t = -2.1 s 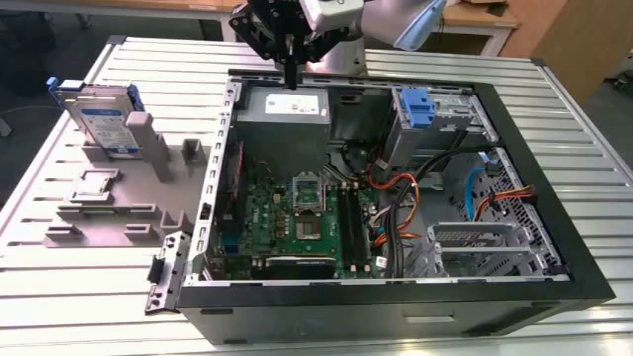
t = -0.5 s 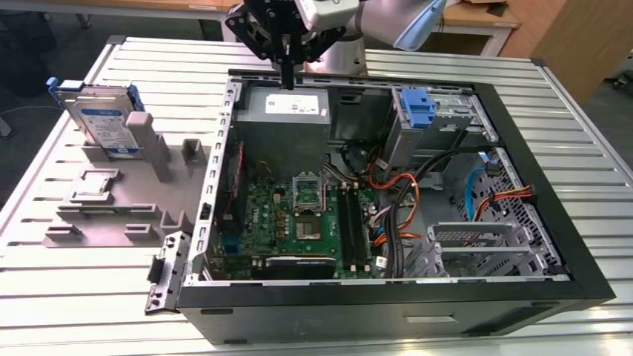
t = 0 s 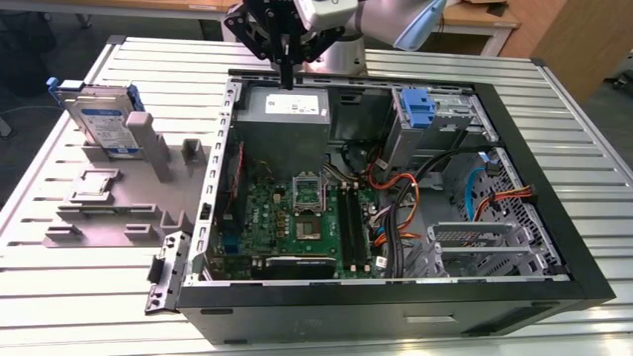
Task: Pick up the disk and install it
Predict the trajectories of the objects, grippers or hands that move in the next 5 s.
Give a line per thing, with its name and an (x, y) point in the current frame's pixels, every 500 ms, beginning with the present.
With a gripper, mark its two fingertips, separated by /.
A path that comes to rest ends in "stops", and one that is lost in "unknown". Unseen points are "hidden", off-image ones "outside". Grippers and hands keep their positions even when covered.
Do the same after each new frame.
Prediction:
gripper: (289, 86)/(289, 86) (286, 86)/(285, 86) (279, 85)/(279, 85) (274, 85)/(274, 85) (270, 84)/(270, 84) (270, 84)/(270, 84) (268, 84)/(268, 84) (265, 84)/(264, 83) (262, 83)/(261, 83) (259, 83)/(258, 83) (255, 83)/(255, 83)

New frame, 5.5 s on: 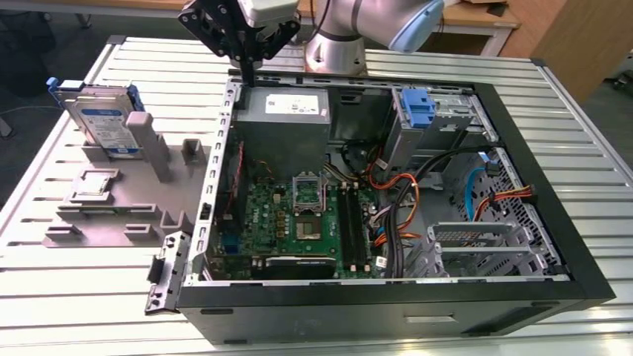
gripper: (252, 83)/(252, 83) (250, 83)/(249, 83) (247, 83)/(247, 83) (244, 83)/(244, 83) (241, 83)/(241, 83) (238, 83)/(238, 83) (236, 83)/(236, 83) (233, 83)/(233, 83) (230, 82)/(230, 82) (228, 82)/(228, 82) (225, 82)/(225, 82)

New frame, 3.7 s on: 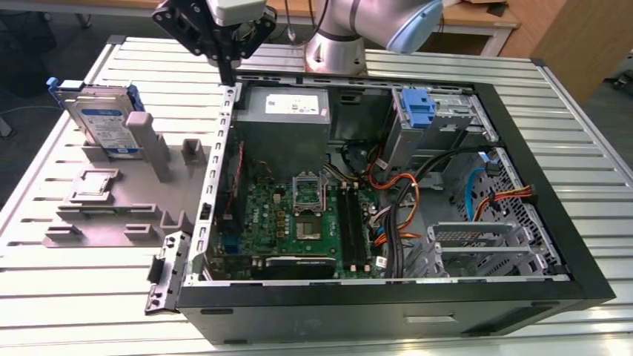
gripper: (232, 82)/(232, 82) (229, 82)/(229, 82) (227, 82)/(227, 82) (224, 82)/(224, 82) (221, 82)/(221, 82) (219, 82)/(219, 82) (216, 82)/(216, 82) (213, 82)/(213, 82) (210, 82)/(210, 82) (208, 82)/(207, 82) (205, 82)/(205, 82)

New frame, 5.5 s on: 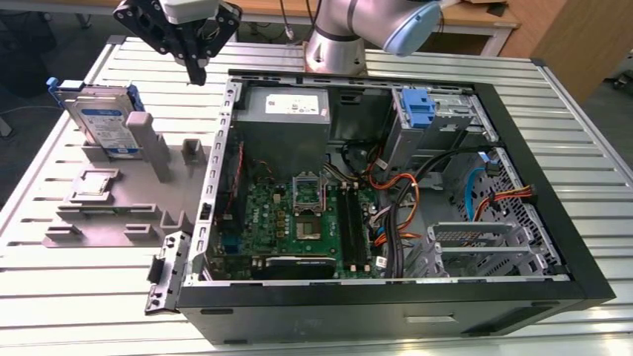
gripper: (202, 81)/(202, 81) (200, 81)/(200, 81) (197, 81)/(197, 81) (195, 81)/(195, 81) (192, 81)/(192, 81) (190, 81)/(189, 81) (187, 81)/(187, 81) (184, 81)/(184, 81) (182, 81)/(181, 81) (179, 79)/(179, 79) (176, 77)/(176, 77)

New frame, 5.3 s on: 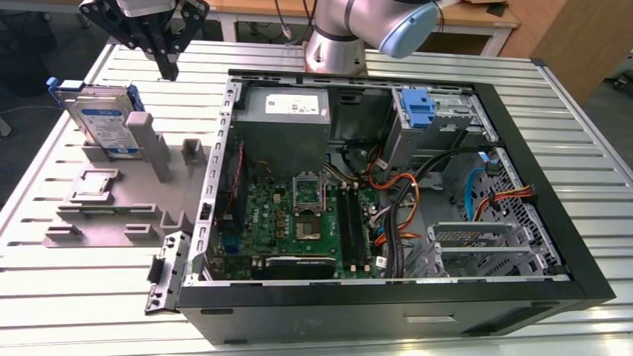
gripper: (174, 76)/(174, 76) (170, 76)/(170, 76) (164, 75)/(164, 75) (154, 74)/(154, 74) (142, 73)/(142, 73) (141, 73)/(141, 73) (140, 73)/(140, 73) (137, 73)/(137, 73) (135, 73)/(134, 73) (132, 72)/(131, 72) (129, 72)/(128, 72)

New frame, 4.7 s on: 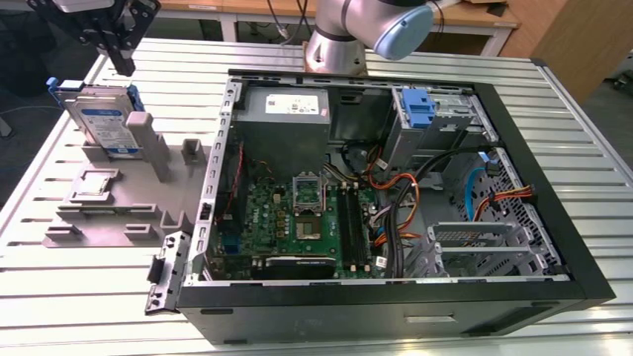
gripper: (130, 72)/(130, 72) (128, 72)/(127, 72) (125, 72)/(125, 72) (123, 72)/(123, 72) (121, 72)/(121, 72) (118, 72)/(118, 72) (115, 72)/(115, 72) (112, 72)/(112, 72) (108, 72)/(108, 72) (103, 72)/(102, 72) (94, 71)/(94, 71)

